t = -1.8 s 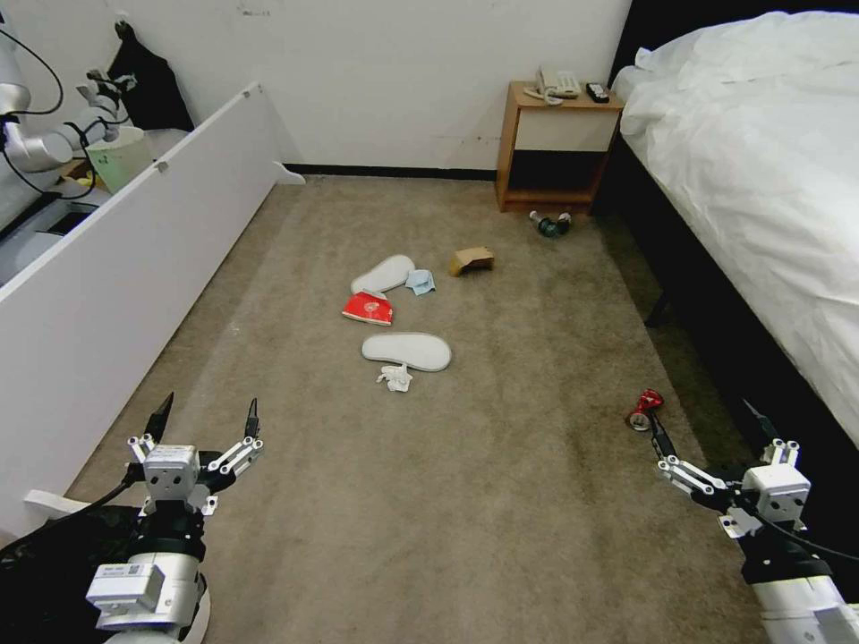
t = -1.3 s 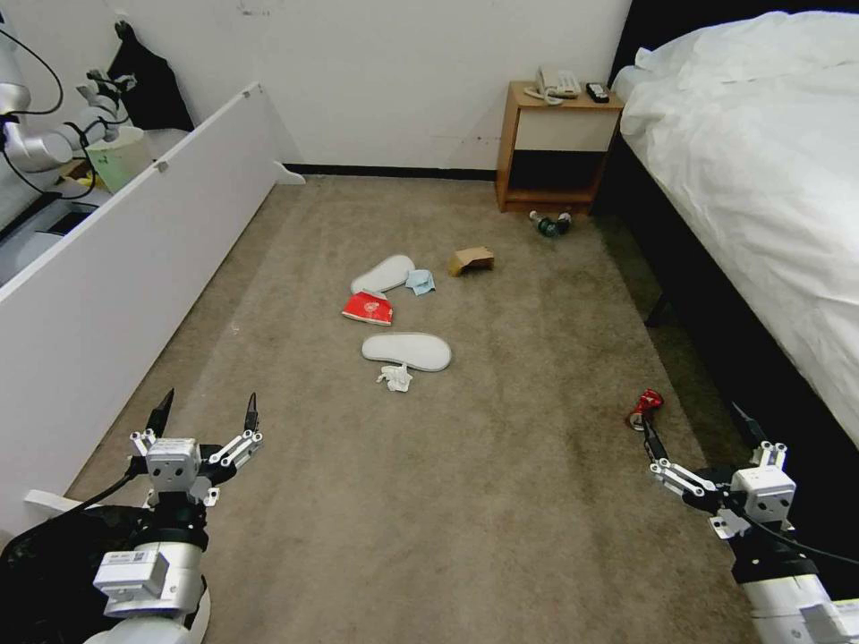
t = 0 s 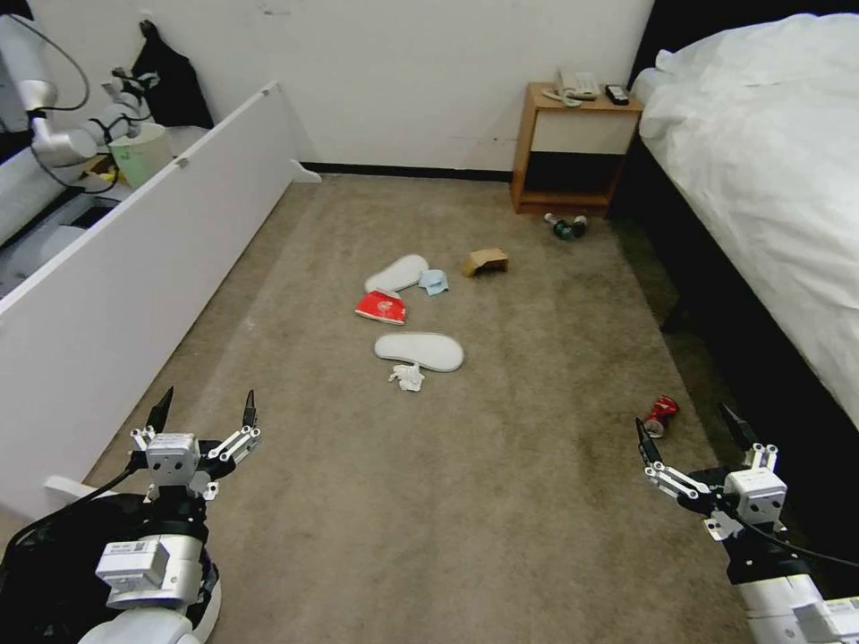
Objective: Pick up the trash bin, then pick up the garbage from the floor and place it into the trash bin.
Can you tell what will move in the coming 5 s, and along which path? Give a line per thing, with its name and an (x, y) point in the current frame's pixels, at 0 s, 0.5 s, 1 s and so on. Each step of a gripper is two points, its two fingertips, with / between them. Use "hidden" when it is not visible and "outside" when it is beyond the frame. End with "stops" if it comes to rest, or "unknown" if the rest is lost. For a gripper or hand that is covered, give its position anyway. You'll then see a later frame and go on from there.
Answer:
trash bin with black liner: (109, 580) (171, 534) (230, 500) (243, 493) (258, 485) (262, 483) (262, 483) (259, 492) (254, 513) (249, 531) (246, 539)
crushed red soda can: (660, 416) (742, 470) (811, 515) (826, 524) (849, 543) (855, 547) (855, 547) (857, 559) (857, 582) hidden hidden
robot's left gripper: (171, 397)/(253, 397) (167, 396)/(251, 396) (164, 395)/(248, 395) (165, 397)/(249, 396) (170, 396)/(254, 397) (167, 397)/(252, 399) (160, 392)/(245, 393) (158, 391)/(244, 390) (159, 392)/(244, 390) (156, 394)/(242, 391) (150, 395)/(238, 392)
robot's right gripper: (721, 410)/(640, 425) (719, 409)/(638, 425) (718, 410)/(637, 425) (713, 412)/(633, 428) (714, 414)/(633, 429) (720, 412)/(638, 428) (717, 412)/(635, 428) (701, 417)/(621, 433) stops

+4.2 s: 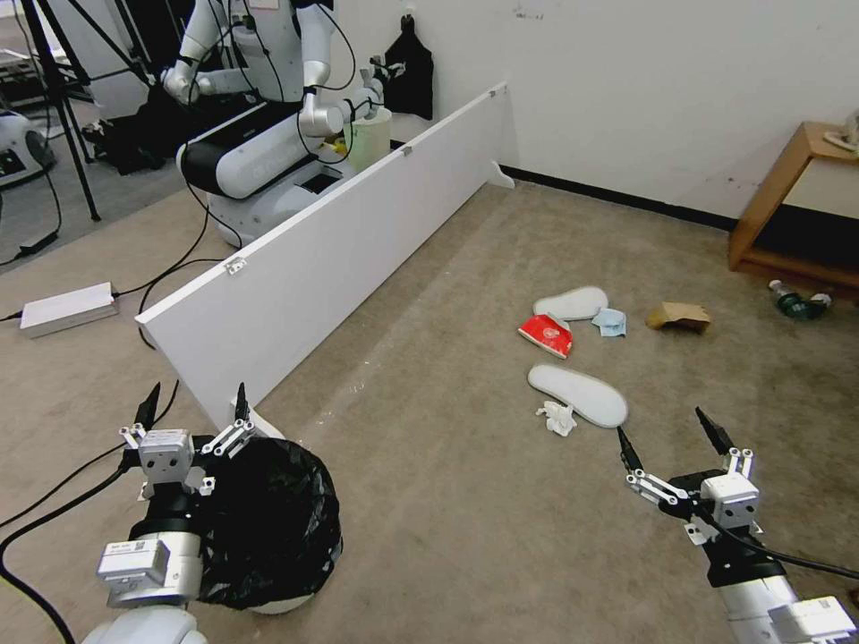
trash bin with black liner: (251, 523) (247, 537) (245, 541) (242, 546) stops
robot's left gripper: (158, 393)/(244, 390) (154, 394)/(241, 391) (130, 405)/(219, 401) (105, 452)/(185, 435) (106, 465)/(184, 457) (80, 451)/(155, 458) (117, 444)/(177, 466) (148, 462)/(201, 491) (157, 500)/(210, 526) stops
robot's right gripper: (699, 416)/(621, 433) (697, 415)/(619, 434) (698, 418)/(619, 436) (706, 424)/(625, 441) (713, 426)/(631, 442) (693, 434)/(616, 449) (679, 440)/(605, 453) (680, 439)/(605, 452) (668, 445)/(594, 458) (664, 449)/(591, 462) (660, 450)/(587, 464)

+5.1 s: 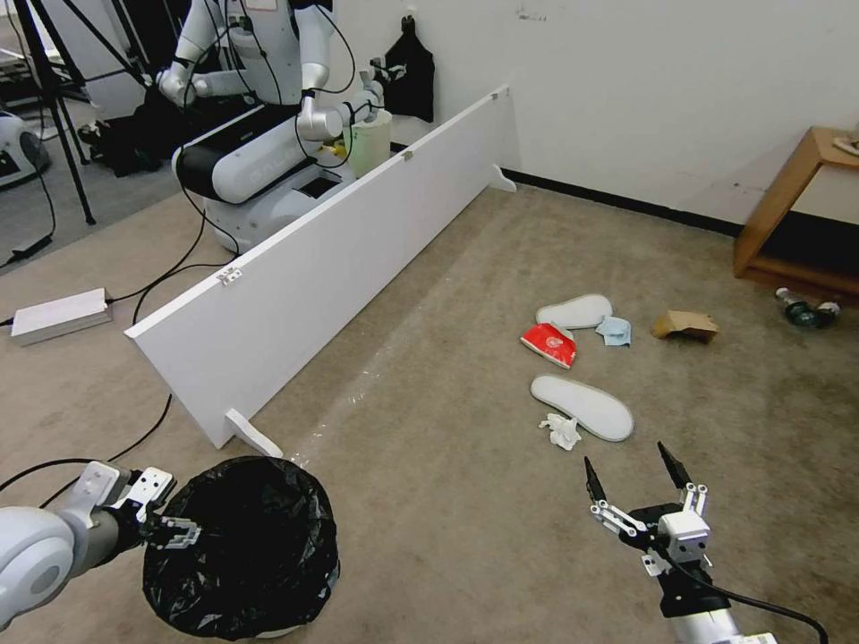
trash bin with black liner: (242, 547) (246, 552) (251, 556) (260, 561) (279, 561) (298, 544) (306, 519) (316, 494) (326, 469) stops
robot's left gripper: (160, 508)/(207, 527) (178, 516)/(197, 523) (193, 529)/(195, 530) (213, 525)/(214, 526) (229, 523)/(230, 524) (238, 513)/(239, 513) (248, 493)/(248, 493) (261, 464)/(262, 463) (264, 438)/(265, 438) stops
robot's right gripper: (661, 450)/(588, 464) (662, 450)/(589, 462) (659, 450)/(588, 463) (661, 449)/(588, 461) (662, 449)/(589, 461) (662, 450)/(590, 462) (668, 447)/(595, 459) (732, 431)/(646, 438) (806, 427)/(704, 430) (805, 436)/(704, 438) (793, 431)/(695, 435)

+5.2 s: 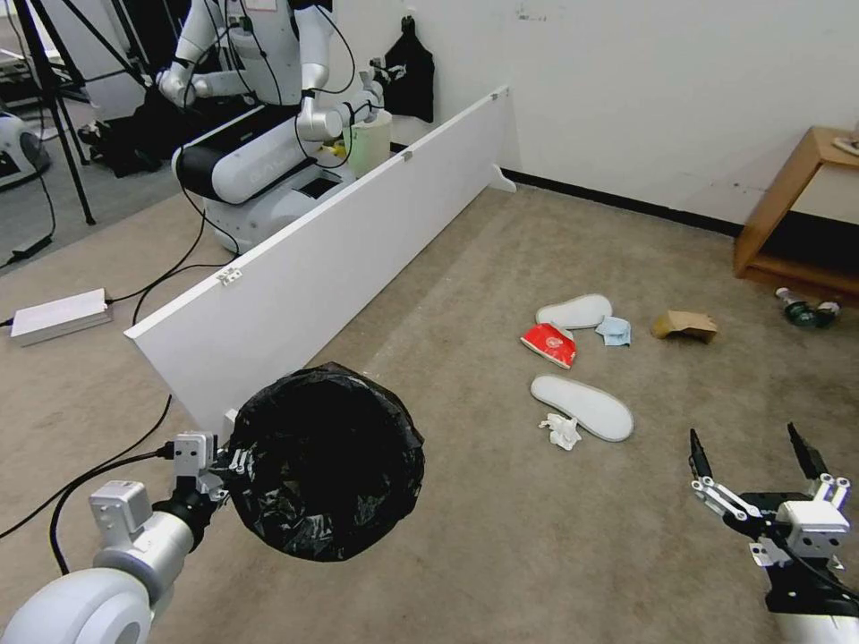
crushed red soda can: hidden hidden (805, 526) (690, 448) (627, 417) (615, 412) (615, 412) (624, 435) (647, 491) (665, 535) (664, 533)
robot's right gripper: (790, 433)/(693, 437) (773, 433)/(680, 438) (770, 434)/(679, 438) (768, 434)/(677, 439) (767, 435)/(676, 439) (769, 433)/(677, 437) (770, 431)/(678, 434) (770, 431)/(678, 434) (769, 430)/(677, 433) (767, 434)/(677, 437) (756, 480)/(676, 474)

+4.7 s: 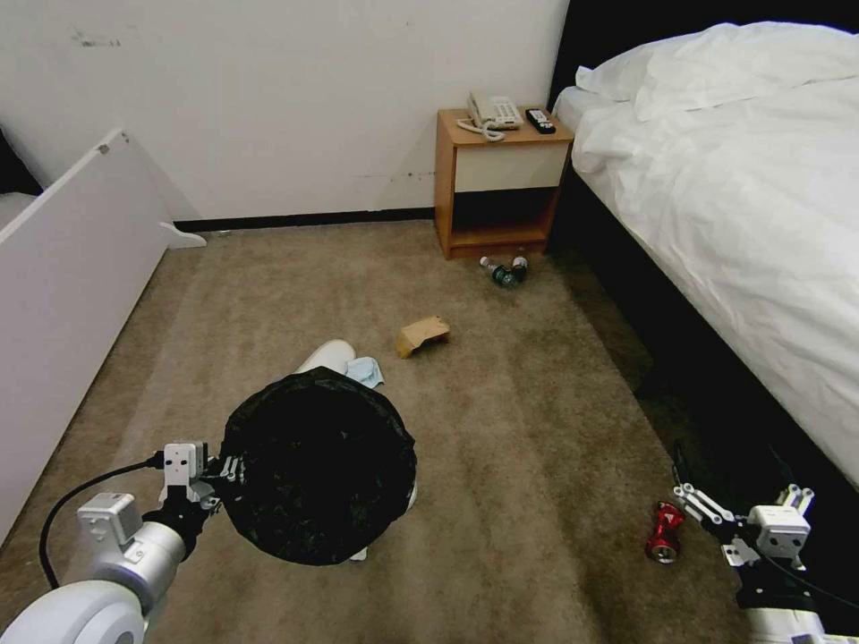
trash bin with black liner: (318, 466) (316, 471) (313, 478) (308, 482) (305, 480) (303, 478) (301, 476) (297, 479) stops
crushed red soda can: (664, 533) (664, 533) (664, 533) (664, 533) (664, 533) (664, 533) (664, 533) (664, 532) (662, 529) (657, 522) (652, 516)
robot's left gripper: (250, 439)/(251, 439) (247, 443)/(247, 443) (246, 448)/(246, 449) (238, 455)/(239, 455) (235, 454)/(236, 454) (235, 452)/(235, 452) (231, 454)/(232, 454) (230, 457)/(230, 457) stops
robot's right gripper: (764, 450)/(677, 449) (754, 483)/(676, 478) (745, 490)/(674, 478) (734, 509)/(666, 495) (724, 535)/(661, 512) (706, 554)/(648, 526) (696, 559)/(640, 531) (691, 560)/(637, 532) (669, 555)/(619, 528) (671, 545)/(621, 519) (669, 532)/(622, 504)

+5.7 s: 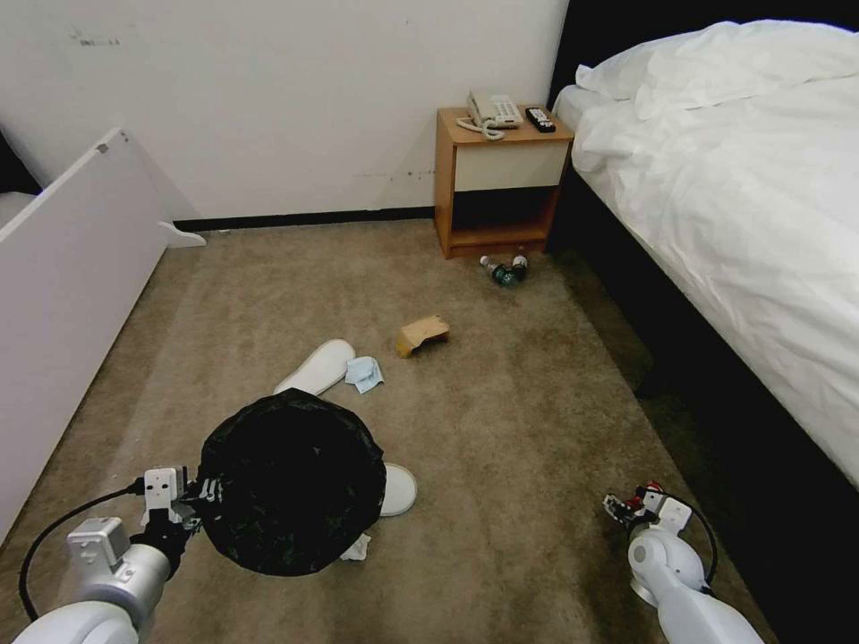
trash bin with black liner: (293, 483) (293, 484) (294, 485) (302, 487) (326, 502) (364, 519) (407, 525) (452, 509) (476, 495) (482, 493) (486, 491)
crushed red soda can: (644, 509) (642, 501) (650, 486) (667, 447) (646, 382) (591, 329) (525, 342) (509, 361) (502, 399) (498, 414) (495, 424)
robot's left gripper: (225, 462)/(226, 462) (225, 464)/(226, 464) (226, 465)/(227, 465) (235, 463)/(236, 463) (263, 478)/(263, 478) (309, 490)/(310, 490) (338, 496)/(339, 496) (388, 482)/(388, 481) (404, 471)/(405, 471) (411, 469)/(411, 469) (415, 468)/(415, 468)
robot's right gripper: (647, 518)/(613, 497) (643, 512)/(620, 499) (648, 501)/(626, 488) (671, 466)/(644, 457) (649, 393)/(618, 394) (591, 340)/(562, 356) (539, 356)/(515, 384) (522, 382)/(501, 413) (516, 413)/(498, 445) (511, 428)/(494, 460) (511, 436)/(493, 471)

